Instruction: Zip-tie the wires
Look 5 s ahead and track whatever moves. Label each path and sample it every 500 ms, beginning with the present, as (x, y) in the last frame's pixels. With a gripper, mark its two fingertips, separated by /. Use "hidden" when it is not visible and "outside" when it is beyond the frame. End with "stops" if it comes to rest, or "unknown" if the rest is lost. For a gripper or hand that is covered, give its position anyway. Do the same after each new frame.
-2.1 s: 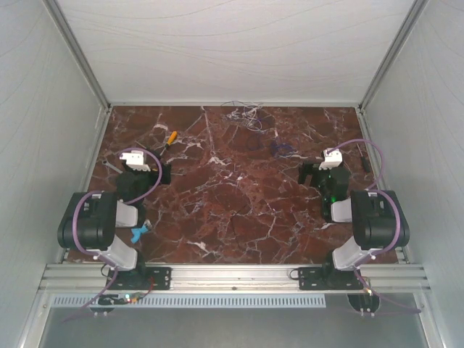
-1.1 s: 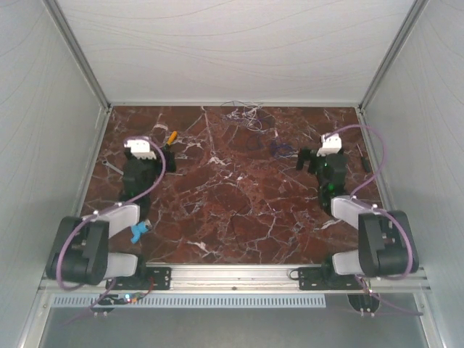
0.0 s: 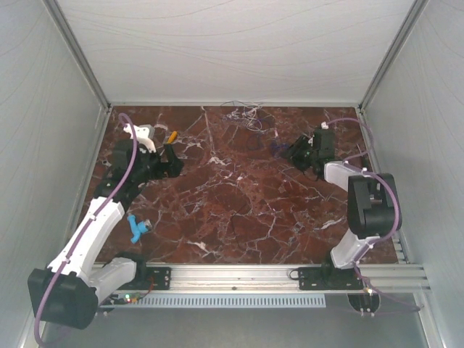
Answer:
blue wire: (281, 149) (281, 149) (281, 149) (278, 148) (258, 134) (250, 131) (249, 143) (249, 143) (249, 143) (250, 141) (252, 138)
robot's left gripper: (159, 164)/(183, 163) (159, 164)/(183, 164) (160, 164)/(183, 164) (161, 165)/(184, 165) (166, 166)/(188, 167) (185, 166)/(205, 171) (213, 157)/(230, 160) (229, 138)/(239, 143) (237, 145)/(242, 148) (237, 144)/(238, 144) (211, 134)/(211, 134)
robot's right gripper: (281, 155)/(287, 161) (276, 157)/(281, 161) (278, 158)/(279, 159) (275, 157)/(276, 158) (262, 134)/(263, 134) (253, 130)/(254, 130) (252, 143)/(253, 142) (251, 144)/(252, 143) (251, 144)/(251, 143) (251, 145)/(252, 144) (256, 143)/(256, 142)

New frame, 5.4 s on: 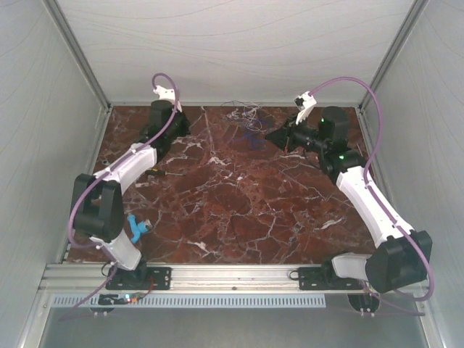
blue wire: (253, 136) (265, 126) (291, 124) (277, 127) (255, 132) (237, 140) (230, 154) (232, 163) (235, 160) (235, 159) (239, 146)
robot's left gripper: (190, 123)/(190, 123) (180, 114)/(181, 114) (165, 120)/(173, 119) (176, 112)/(199, 113) (198, 161)/(216, 167) (214, 158)/(228, 170) (203, 152)/(218, 169) (209, 162)/(221, 181) (217, 167)/(228, 187) (227, 162)/(236, 178) (230, 166)/(230, 166)
robot's right gripper: (265, 136)/(266, 136) (278, 129)/(280, 128) (297, 124)/(298, 124) (286, 127)/(288, 127) (263, 133)/(264, 132) (239, 146)/(240, 145) (238, 156)/(239, 155) (240, 169)/(241, 167) (244, 163)/(245, 162) (243, 163)/(244, 162) (247, 152)/(248, 150)

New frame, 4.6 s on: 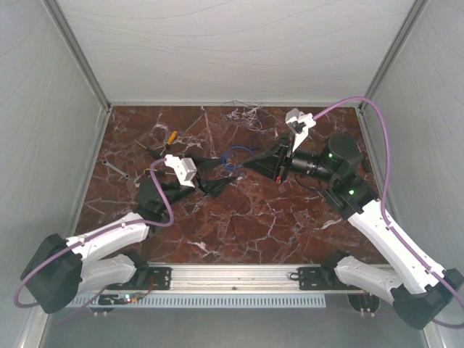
blue wire: (235, 159) (240, 143) (266, 135) (255, 155) (250, 182) (247, 190) (248, 187) (248, 184) (247, 183) stops
robot's left gripper: (227, 160)/(236, 175) (228, 168)/(228, 168) (215, 170)/(215, 171) (205, 170)/(205, 170) (203, 191)/(204, 191) (205, 200)/(205, 200) (198, 199)/(212, 200) (187, 198)/(210, 199) (188, 190)/(213, 192) (170, 162)/(198, 166) (163, 176)/(190, 182)
robot's right gripper: (243, 163)/(244, 162) (253, 139)/(254, 138) (298, 104)/(300, 104) (298, 142)/(300, 142) (286, 184)/(287, 185) (283, 193)/(284, 193) (281, 192)/(288, 195) (279, 189)/(293, 196) (272, 181)/(288, 185) (265, 150)/(281, 154) (250, 140)/(263, 142)

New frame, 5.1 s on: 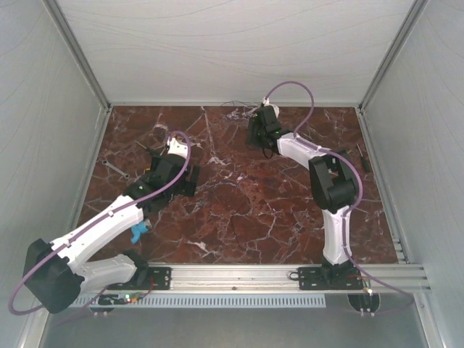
blue wire: (253, 132) (253, 132) (253, 132) (252, 132) (249, 131) (246, 125) stops
robot's right gripper: (248, 141)/(261, 143) (240, 142)/(250, 143) (245, 149)/(254, 148) (250, 153)/(252, 153) (241, 156)/(242, 156) (235, 135)/(236, 134) (228, 105)/(230, 105) (231, 126)/(240, 124) (239, 144)/(249, 142) (238, 136)/(245, 134) (242, 133)/(243, 133)

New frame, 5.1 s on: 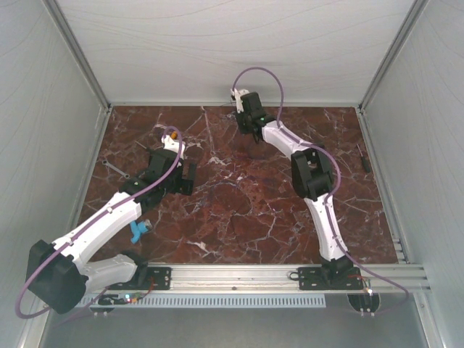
blue wire: (243, 123) (236, 116) (233, 115) (228, 137) (222, 159) (218, 165) (214, 166) (217, 165) (218, 158) (218, 147) (231, 168)
robot's left gripper: (163, 177)/(189, 183) (163, 177)/(190, 183) (164, 176)/(190, 182) (177, 167)/(199, 179) (193, 165)/(208, 182) (203, 163)/(214, 179) (205, 161)/(216, 178) (215, 167)/(223, 182) (223, 175)/(223, 175) (190, 162)/(191, 162) (197, 183)/(198, 183)
robot's right gripper: (241, 128)/(243, 127) (241, 79)/(242, 78) (229, 85)/(230, 84) (226, 120)/(227, 119) (215, 148)/(214, 146) (215, 153)/(215, 151) (216, 155)/(216, 152) (217, 155)/(216, 153) (220, 155)/(219, 152) (233, 154)/(234, 153) (262, 161)/(263, 160)

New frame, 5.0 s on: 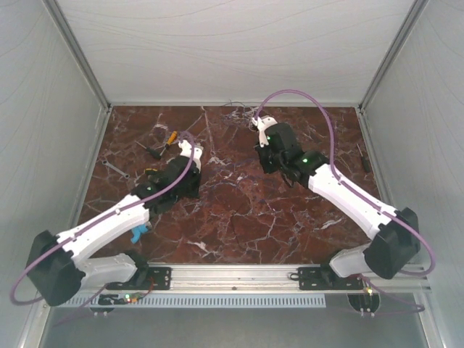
blue wire: (232, 169) (234, 179) (235, 181) (236, 182) (236, 182) (231, 183) (223, 186) (223, 185) (224, 185) (228, 185) (233, 184)
robot's left gripper: (198, 184)/(199, 184) (205, 195)/(206, 195) (208, 196)/(209, 196) (208, 196)/(211, 196) (202, 194)/(216, 198) (198, 185)/(221, 191) (168, 166)/(195, 169) (161, 175)/(188, 179) stops
robot's right gripper: (262, 162)/(264, 161) (261, 179)/(262, 178) (259, 185)/(260, 184) (258, 187)/(261, 186) (256, 188)/(262, 185) (242, 183)/(253, 178) (217, 193)/(226, 191) (224, 197)/(233, 196) (246, 192)/(254, 191) (260, 188)/(269, 188) (269, 184)/(279, 184)

